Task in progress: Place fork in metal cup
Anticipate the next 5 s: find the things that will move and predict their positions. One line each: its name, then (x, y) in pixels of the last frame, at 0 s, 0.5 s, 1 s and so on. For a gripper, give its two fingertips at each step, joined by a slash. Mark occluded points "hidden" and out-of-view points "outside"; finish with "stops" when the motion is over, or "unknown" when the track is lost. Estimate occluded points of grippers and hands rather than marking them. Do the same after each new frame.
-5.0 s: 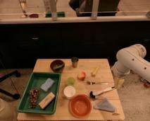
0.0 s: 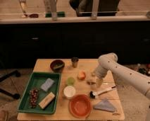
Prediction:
metal fork: (97, 83) (97, 83) (97, 83) (97, 82) (98, 81) (98, 79) (98, 78) (99, 77) (99, 75) (99, 74) (100, 72)
robot's right gripper: (97, 85)/(93, 72) (97, 86)/(92, 73) (96, 86)/(95, 73) (96, 86)/(95, 74) (97, 87)/(96, 75) (97, 86)/(97, 77) (98, 83)/(98, 80) (98, 82)/(98, 81) (99, 79)/(99, 78) (99, 74)/(99, 73) (98, 71)/(98, 69)

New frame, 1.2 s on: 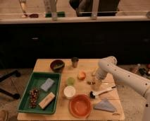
metal fork: (97, 83) (97, 82) (98, 80) (98, 79) (98, 77) (99, 76) (99, 75) (99, 73) (99, 72) (96, 70) (94, 69)
robot's right gripper: (96, 86)/(95, 73) (97, 87)/(96, 74) (97, 87)/(97, 75) (97, 85)/(97, 78) (98, 82)/(98, 81) (99, 80)/(99, 79) (99, 77)/(99, 76) (99, 73)/(99, 72) (97, 69)/(97, 68) (95, 65)/(95, 64) (94, 62)/(94, 61)

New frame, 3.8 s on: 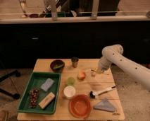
metal fork: (100, 72) (97, 71) (95, 69) (92, 68) (90, 67) (87, 65) (85, 64) (82, 63) (80, 61) (77, 60) (75, 58)
robot's right gripper: (98, 71)/(98, 69) (96, 67)/(96, 65) (95, 64)/(95, 62) (92, 60)/(92, 58) (90, 58)/(90, 56) (85, 57)/(85, 56) (81, 57)/(81, 56) (79, 57)/(79, 55) (78, 57)/(78, 56) (77, 57)/(77, 56) (76, 58)/(76, 56)

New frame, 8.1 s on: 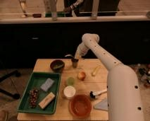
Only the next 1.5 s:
metal fork: (74, 57) (74, 56) (73, 55) (72, 54)
robot's right gripper: (76, 57)/(76, 55) (76, 55)/(76, 54) (75, 54)/(75, 53) (73, 54)/(73, 53)

